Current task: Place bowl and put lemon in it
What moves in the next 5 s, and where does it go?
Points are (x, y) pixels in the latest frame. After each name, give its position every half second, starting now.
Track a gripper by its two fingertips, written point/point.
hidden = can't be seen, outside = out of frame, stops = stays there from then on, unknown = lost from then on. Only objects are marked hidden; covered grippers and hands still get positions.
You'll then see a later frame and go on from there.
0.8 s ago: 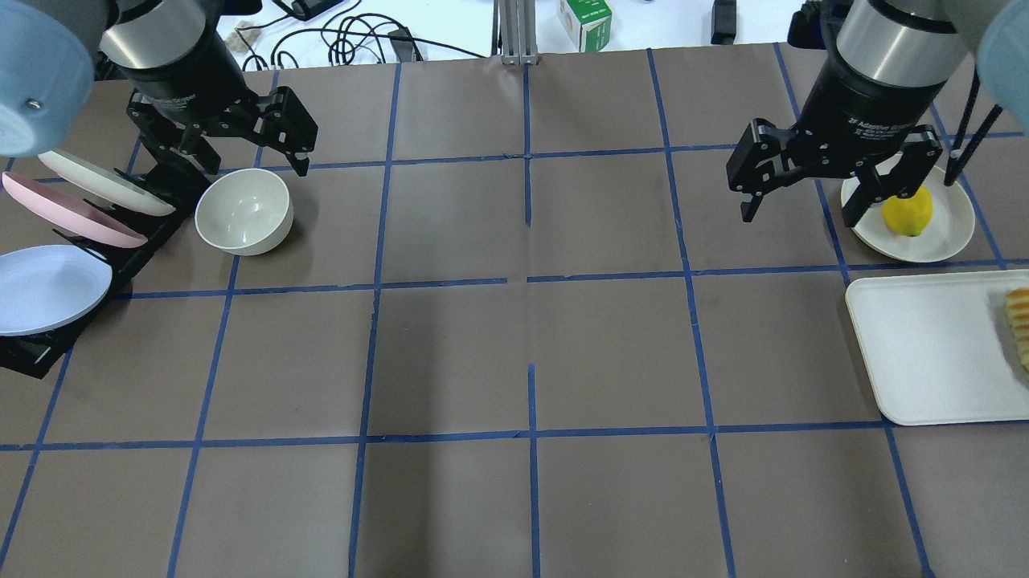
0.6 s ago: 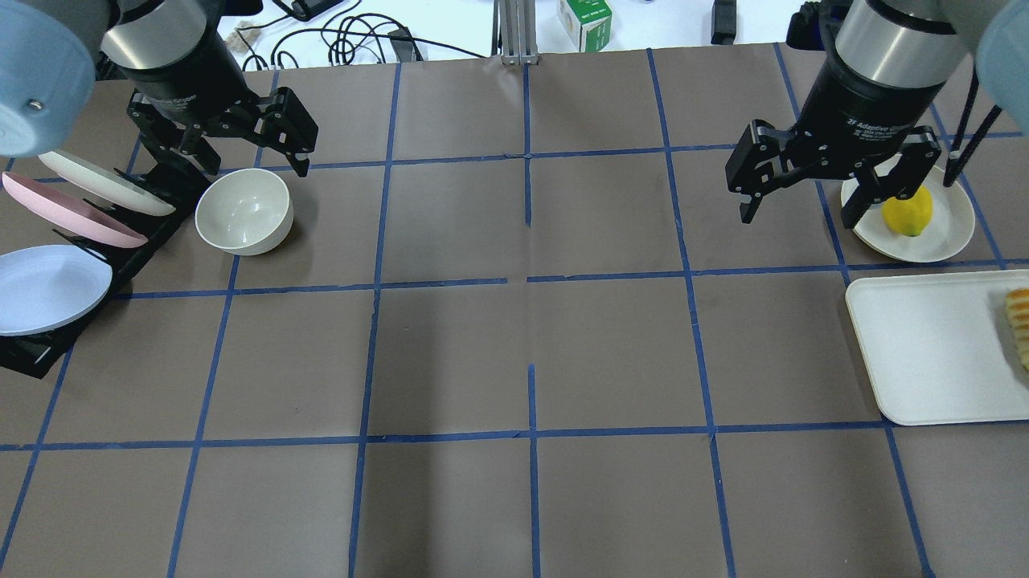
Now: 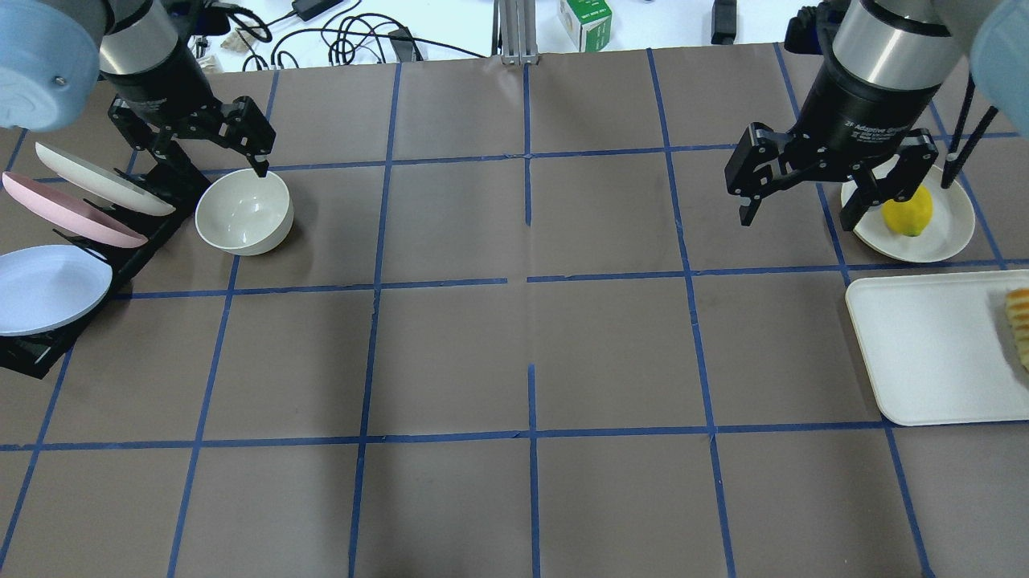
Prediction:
white bowl: (244, 212) (244, 212) (244, 212) (247, 212) (256, 211) (285, 201) (376, 186) (497, 216) (523, 248) stops
yellow lemon: (907, 209) (907, 209) (907, 209) (907, 209) (907, 209) (907, 209) (909, 206) (898, 194) (825, 183) (689, 193) (586, 216)
robot's left gripper: (190, 169)/(261, 171) (173, 186)/(229, 187) (197, 205)/(248, 206) (203, 210)/(251, 212) (220, 212)/(236, 213) (231, 207)/(231, 207) (333, 188)/(333, 188) (467, 235)/(467, 235) (480, 256)/(482, 256) (425, 221)/(472, 214) (275, 169)/(342, 168)
robot's right gripper: (746, 220)/(838, 225) (784, 193)/(868, 201) (852, 164)/(925, 169) (885, 174)/(951, 172) (883, 184)/(944, 181) (879, 195)/(936, 192) (888, 197)/(923, 196) (891, 183)/(929, 182) (808, 170)/(849, 171) (663, 182)/(704, 183) (558, 207)/(596, 208)

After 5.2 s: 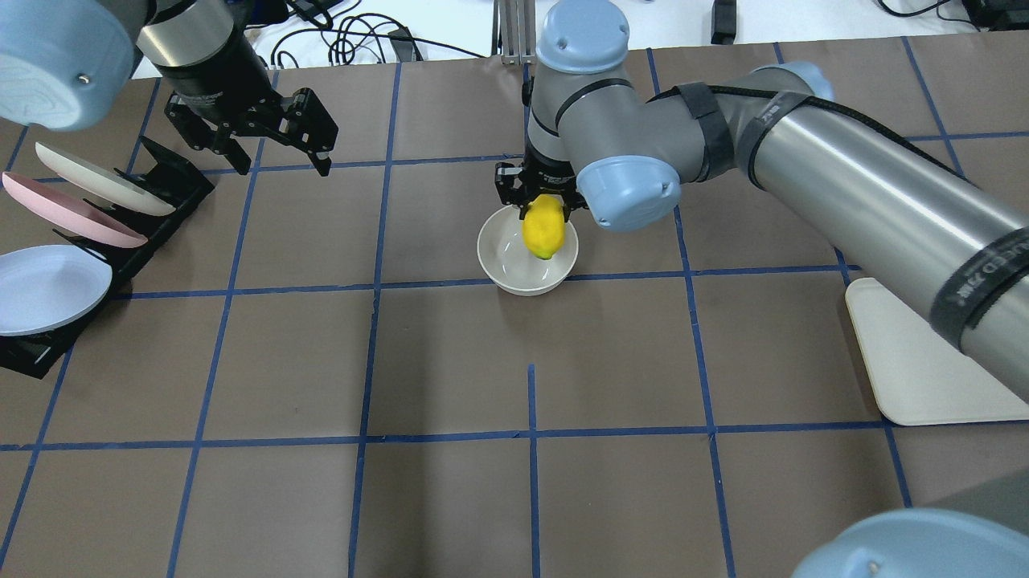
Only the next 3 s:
yellow lemon: (543, 226) (538, 241) (532, 256) stops
robot's left gripper: (252, 169)/(325, 170) (274, 161)/(350, 161) (245, 153)/(323, 151) (237, 152)/(316, 149) stops
robot's right gripper: (527, 216)/(564, 218) (516, 230)/(551, 233) (515, 247)/(550, 250) (511, 253)/(546, 256) (503, 241)/(557, 245) (531, 214)/(594, 219) (633, 186)/(710, 191)

